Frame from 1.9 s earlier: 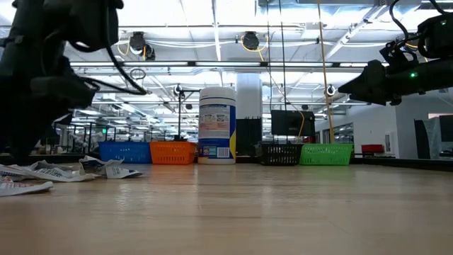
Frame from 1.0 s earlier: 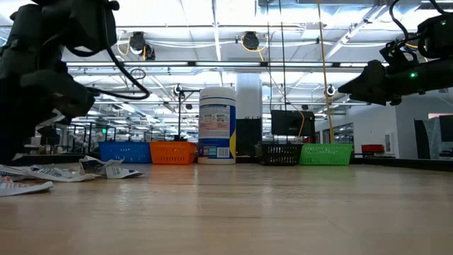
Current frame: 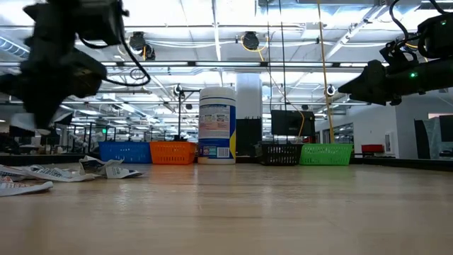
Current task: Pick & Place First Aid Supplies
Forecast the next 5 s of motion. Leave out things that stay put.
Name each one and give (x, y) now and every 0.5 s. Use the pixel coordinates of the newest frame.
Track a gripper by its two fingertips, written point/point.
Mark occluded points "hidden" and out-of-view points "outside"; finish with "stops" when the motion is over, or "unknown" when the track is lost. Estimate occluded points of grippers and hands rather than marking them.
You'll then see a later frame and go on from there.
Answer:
white first aid packet: (34, 125) (80, 126) (125, 127) (132, 142) hidden hidden hidden hidden hidden hidden hidden
robot's left gripper: (40, 130)/(40, 130) (95, 127)/(95, 127) (127, 132)/(127, 132) (131, 148)/(133, 148) (125, 133)/(138, 132) (126, 125)/(141, 126) (94, 123)/(115, 126) (49, 119)/(74, 120) (18, 172)/(41, 176) (34, 176)/(47, 178) (42, 165)/(44, 166)

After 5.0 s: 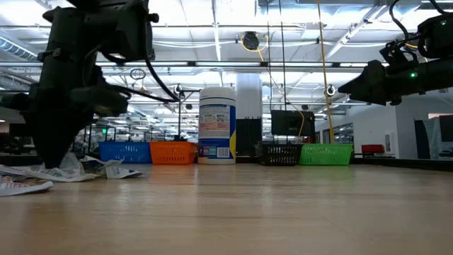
white first aid packet: (64, 164) (66, 115) (90, 111) (111, 123) (128, 138) hidden hidden hidden hidden hidden hidden
robot's left gripper: (42, 165)/(44, 166) (66, 113)/(67, 113) (91, 107)/(91, 107) (108, 121)/(109, 121) (129, 140)/(130, 140) (123, 131)/(136, 132) (125, 124)/(141, 126) (111, 121)/(131, 121) (103, 111)/(130, 105) (79, 143)/(104, 143) (81, 165)/(97, 169)

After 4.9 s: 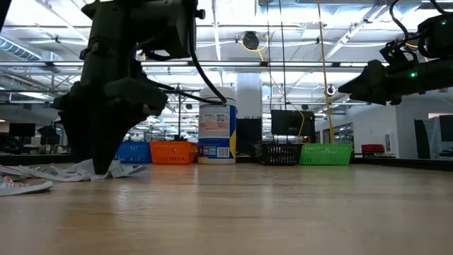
crumpled white packet: (95, 169) (100, 148) (106, 127) (114, 108) (109, 120) (122, 131) hidden hidden hidden hidden hidden
long printed bandage wrapper: (52, 174) (48, 174) (44, 175) stops
robot's left gripper: (80, 165)/(97, 170) (87, 162)/(92, 163) (107, 106)/(108, 106) (111, 113)/(111, 113) (100, 127)/(100, 127) (123, 137)/(124, 137) (111, 131)/(122, 134) (114, 118)/(132, 123) (106, 125)/(127, 131) (109, 126)/(136, 129) (116, 147)/(122, 146)

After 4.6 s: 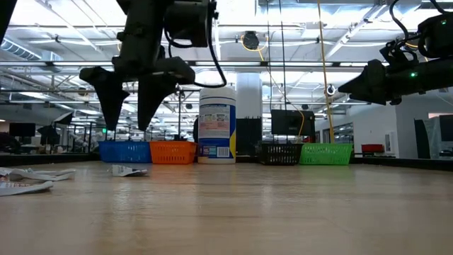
small printed white packet: (128, 171) (131, 171) (133, 170) (136, 150) (139, 116) (129, 123) hidden hidden hidden hidden hidden
robot's left gripper: (108, 127)/(136, 128) (115, 154)/(114, 154) (125, 170)/(114, 171) (132, 146)/(132, 146) (139, 110)/(139, 110) (125, 122)/(126, 122) (127, 150)/(128, 150) (125, 136)/(138, 137) (111, 128)/(127, 131) (101, 129)/(113, 131) (82, 126)/(77, 123)

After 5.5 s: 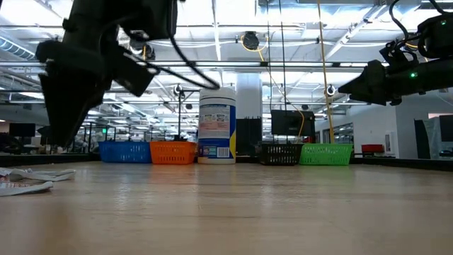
white wrapped bandage: (55, 173) (61, 166) (67, 159) (107, 134) (161, 110) (177, 132) hidden hidden hidden hidden hidden
robot's left gripper: (62, 142)/(56, 144) (51, 168)/(44, 174) (57, 172)/(56, 172) (129, 115)/(130, 115) (168, 104)/(168, 104) (177, 132)/(177, 132) (171, 133)/(181, 131) (158, 130)/(174, 125) (127, 135)/(146, 132) (102, 136)/(125, 132) (8, 122)/(31, 114)

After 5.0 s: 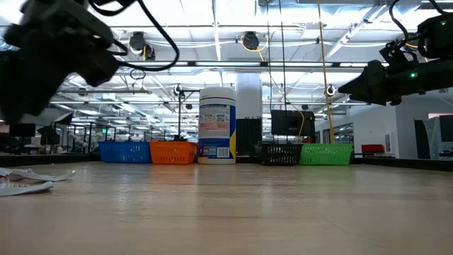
white wrapped bandage: hidden hidden hidden hidden hidden hidden (59, 126) (121, 131) (155, 131) hidden hidden
robot's left gripper: (8, 122)/(31, 114) outside outside outside outside outside (61, 126)/(61, 126) (131, 131)/(131, 131) (157, 135)/(157, 135) (157, 137)/(166, 137) (142, 125)/(155, 126)

